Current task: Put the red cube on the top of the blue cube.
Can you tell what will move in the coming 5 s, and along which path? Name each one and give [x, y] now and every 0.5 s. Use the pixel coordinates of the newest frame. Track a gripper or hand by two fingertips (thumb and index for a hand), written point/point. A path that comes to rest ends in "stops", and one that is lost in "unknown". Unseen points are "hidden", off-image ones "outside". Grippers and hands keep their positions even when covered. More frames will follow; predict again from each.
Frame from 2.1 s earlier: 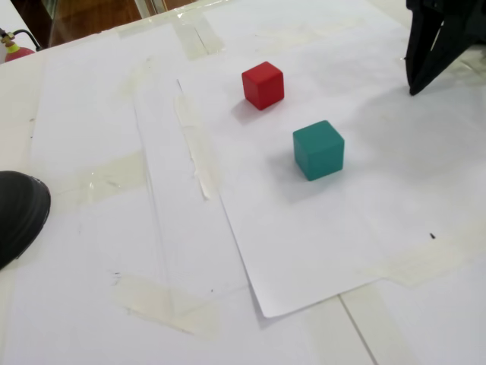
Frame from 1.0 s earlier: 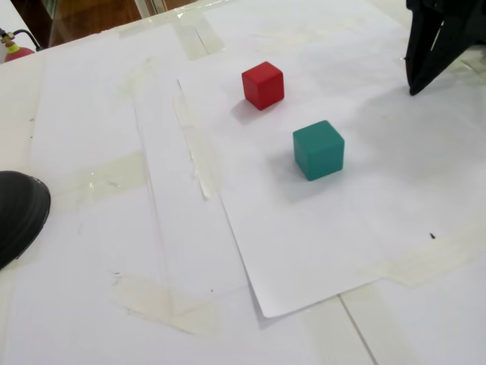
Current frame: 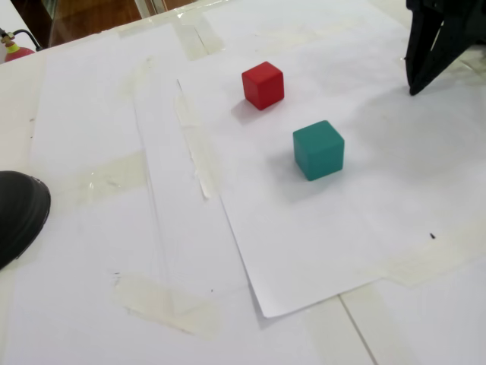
gripper: [411, 93]/[411, 93] [411, 93]/[411, 93] [412, 93]/[412, 93] [408, 91]/[408, 91] [411, 39]/[411, 39] outside outside [277, 13]/[277, 13] [268, 41]/[252, 28] [267, 64]/[244, 45] [274, 94]/[252, 75]

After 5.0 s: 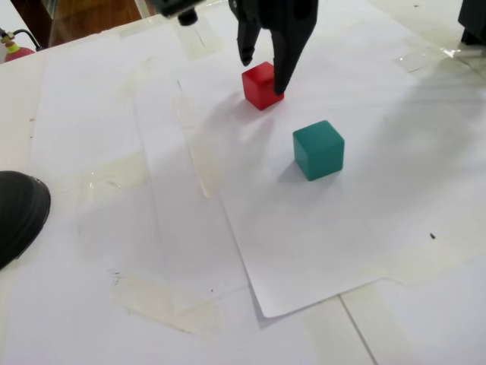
red cube: [263, 85] [263, 85] [265, 87] [271, 79] [284, 27] [314, 23] [332, 61] [323, 95] [320, 115] [319, 122] [319, 123]
gripper: [274, 94]/[252, 75] [271, 106]/[250, 87] [271, 108]/[257, 96] [274, 107]/[261, 97] [289, 53]/[276, 44] [314, 47]/[297, 36] [350, 90]/[328, 77] [331, 124]/[311, 110] [328, 142]/[309, 128] [327, 147]/[309, 134] [327, 152]/[300, 132]

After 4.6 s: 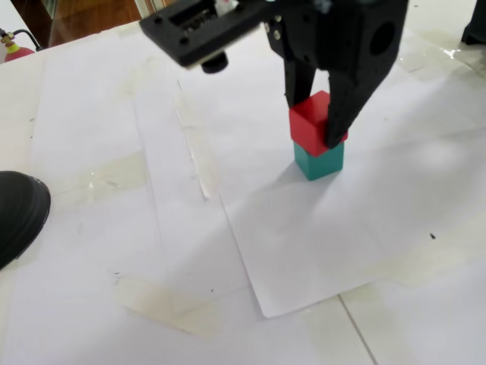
red cube: [318, 123] [319, 123] [320, 122] [320, 122] [320, 122] [320, 122] [320, 122] [320, 122] [358, 131] [397, 133] [400, 122]
teal blue cube: [319, 150] [319, 150] [319, 150] [319, 150] [319, 150] [319, 150] [319, 150] [319, 150] [319, 150] [319, 150] [293, 132]
human hand: outside outside outside outside outside outside outside outside outside [417, 155]/[365, 98] [359, 134]/[308, 75]
gripper: [326, 149]/[308, 135] [327, 152]/[297, 129] [355, 151]/[307, 117] [353, 158]/[298, 121] [363, 33]/[311, 15] outside [399, 6]/[399, 6] [388, 73]/[388, 73] [386, 83]/[386, 83] [381, 83]/[381, 83] [378, 84]/[378, 84]

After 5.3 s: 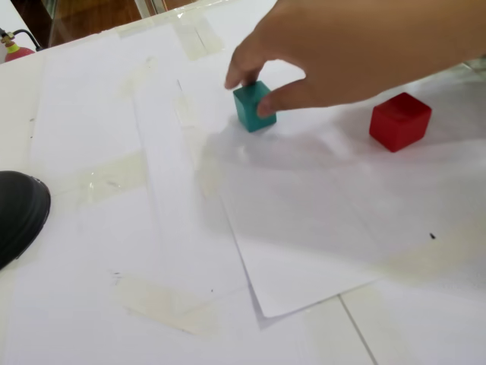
red cube: [400, 122] [353, 105] [313, 94] [313, 94] [313, 94] [313, 94] [313, 94] [313, 94] [313, 94] [313, 94] [318, 95]
human hand: [261, 111]/[229, 84] [367, 127]/[329, 106] outside outside outside outside outside outside outside outside outside
gripper: [378, 84]/[378, 84] [378, 84]/[378, 84] [379, 86]/[379, 86] [394, 69]/[394, 69] outside outside [321, 51]/[321, 51] [316, 70]/[303, 61] [330, 89]/[306, 71] [324, 111]/[300, 92] [323, 119]/[302, 102]

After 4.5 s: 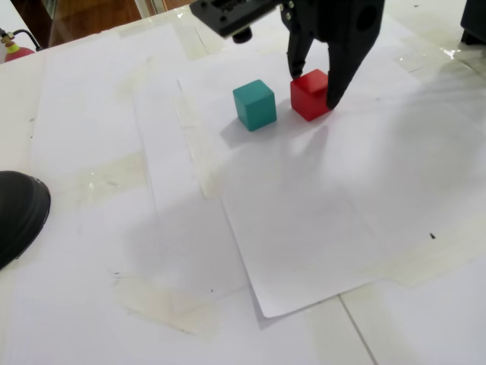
red cube: [313, 94] [318, 95] [322, 95] [314, 73] [272, 33] [249, 43] [249, 61] [245, 67] [242, 71] [247, 77] [248, 77]
gripper: [324, 111]/[300, 92] [323, 119]/[302, 102] [324, 119]/[311, 109] [328, 97]/[313, 87] [275, 50]/[262, 40] [263, 67]/[252, 57] [260, 83]/[249, 73] [256, 89]/[245, 79] [252, 93]/[241, 82] [259, 100]/[248, 89] [260, 102]/[246, 89]

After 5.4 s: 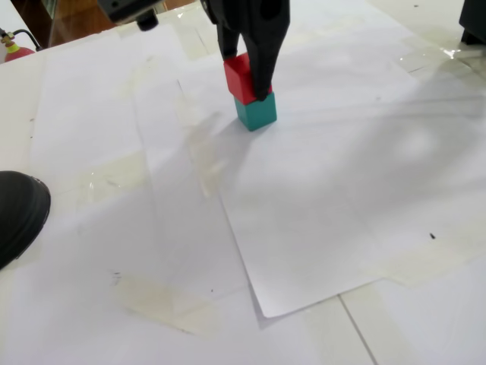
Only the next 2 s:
gripper: [258, 103]/[238, 82] [259, 106]/[232, 79] [270, 97]/[241, 70] outside outside

